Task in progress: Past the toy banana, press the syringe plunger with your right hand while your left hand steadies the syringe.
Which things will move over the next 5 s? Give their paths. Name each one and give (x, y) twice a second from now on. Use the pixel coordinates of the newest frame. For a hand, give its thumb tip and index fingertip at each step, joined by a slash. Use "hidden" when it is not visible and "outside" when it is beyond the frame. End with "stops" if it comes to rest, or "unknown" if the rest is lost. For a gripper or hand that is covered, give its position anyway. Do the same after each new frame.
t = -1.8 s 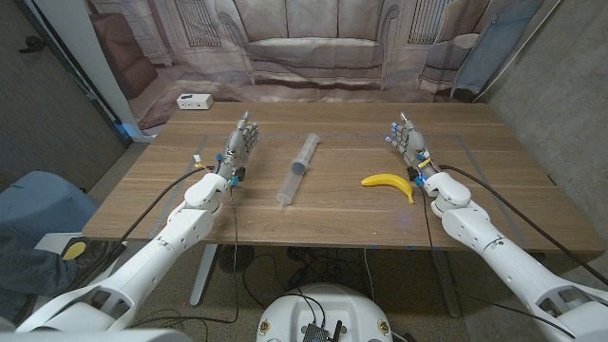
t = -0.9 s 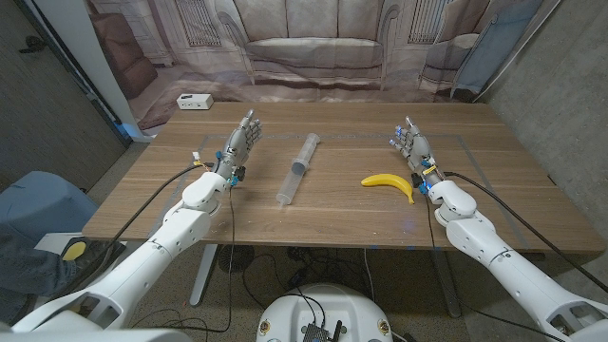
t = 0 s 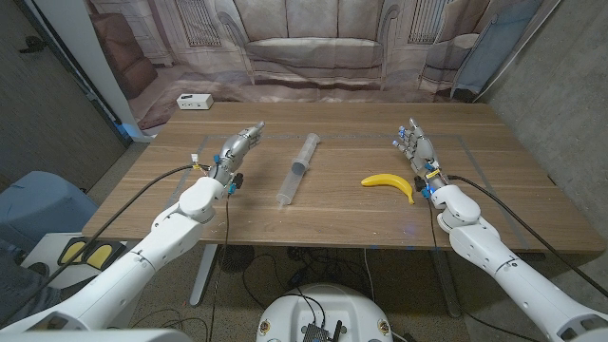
left robot hand: (262, 123)/(259, 128) (267, 129)/(256, 131) (273, 138)/(260, 136) (280, 144)/(263, 139) (289, 150)/(268, 140) (295, 159)/(273, 141) (296, 162)/(272, 144) (297, 165)/(272, 147) (299, 167)/(275, 149) (300, 170)/(279, 152) (302, 172)/(282, 154)
right robot hand: (411, 119)/(401, 129) (417, 119)/(406, 128) (422, 121)/(411, 130) (425, 123)/(413, 131) (427, 123)/(415, 132) (429, 124)/(416, 133) (432, 126)/(418, 135) (434, 128)/(420, 137) stops

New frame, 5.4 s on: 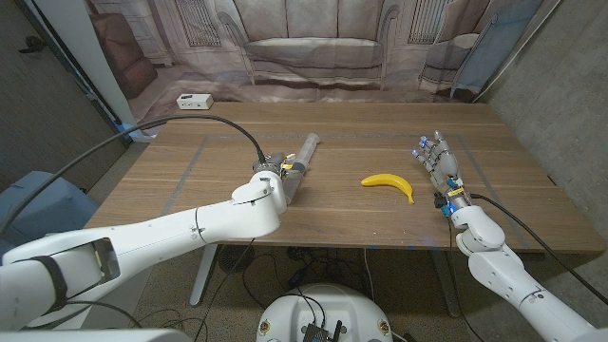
large clear plastic syringe: (298, 169) (298, 169) (298, 169) (298, 169) (300, 169) (301, 169) (304, 170) (309, 170) (308, 171) (306, 165) (304, 156)
left robot hand: (303, 174)/(284, 157) (304, 178)/(286, 161) (306, 181)/(288, 164) (307, 186)/(289, 168) (307, 189)/(289, 171) (307, 190)/(289, 173) (304, 190)/(289, 173) (301, 188)/(288, 171) (300, 187)/(286, 170) (297, 182)/(283, 165) (293, 174)/(279, 157)

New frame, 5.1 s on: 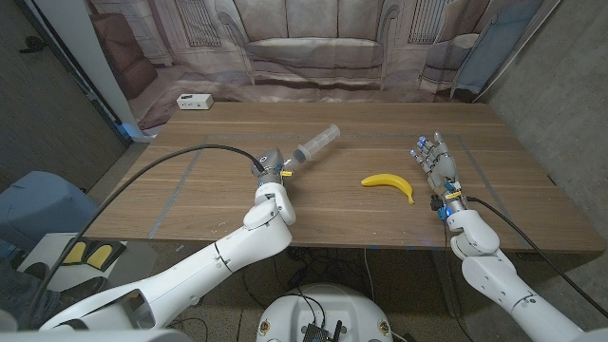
large clear plastic syringe: (303, 153) (304, 144) (307, 138) (310, 131) (313, 127) (316, 122) (318, 118) (320, 117) stops
left robot hand: (292, 172)/(278, 155) (289, 164)/(277, 147) (290, 160)/(280, 142) (292, 156)/(282, 137) (294, 152)/(286, 131) (296, 147)/(289, 126) (298, 144)/(291, 123) (300, 144)/(293, 122) (302, 143)/(296, 121) stops
right robot hand: (437, 133)/(422, 140) (435, 131)/(421, 138) (433, 127)/(419, 133) (432, 122)/(418, 129) (430, 115)/(417, 120) (425, 109)/(413, 111) (418, 102)/(408, 102) (412, 94)/(402, 93) (406, 87)/(397, 85) (402, 83)/(392, 81) (398, 81)/(389, 79)

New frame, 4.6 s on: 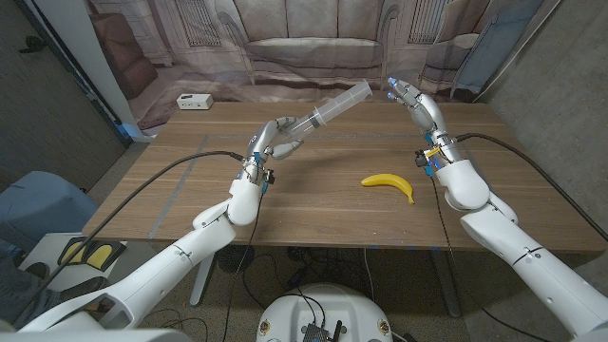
right robot hand: (401, 83)/(391, 81) (398, 81)/(389, 79) (393, 79)/(386, 76) (389, 79)/(383, 77) (385, 81)/(379, 78) (382, 83)/(377, 80) stops

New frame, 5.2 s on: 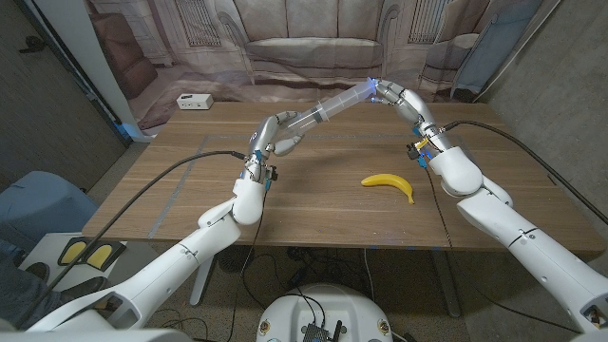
right robot hand: (378, 85)/(373, 82) (378, 84)/(374, 81) (379, 84)/(374, 80) (377, 85)/(373, 81) (374, 87)/(370, 83) (370, 90)/(368, 85) (368, 92)/(365, 87) stops

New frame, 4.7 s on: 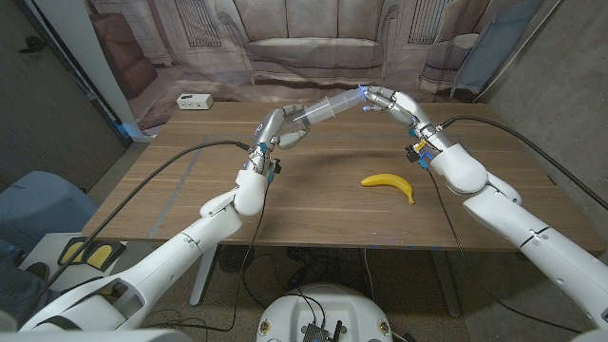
right robot hand: (366, 94)/(363, 89) (364, 96)/(361, 90) (362, 98)/(359, 92) (359, 100)/(356, 95) (356, 102)/(353, 97) stops

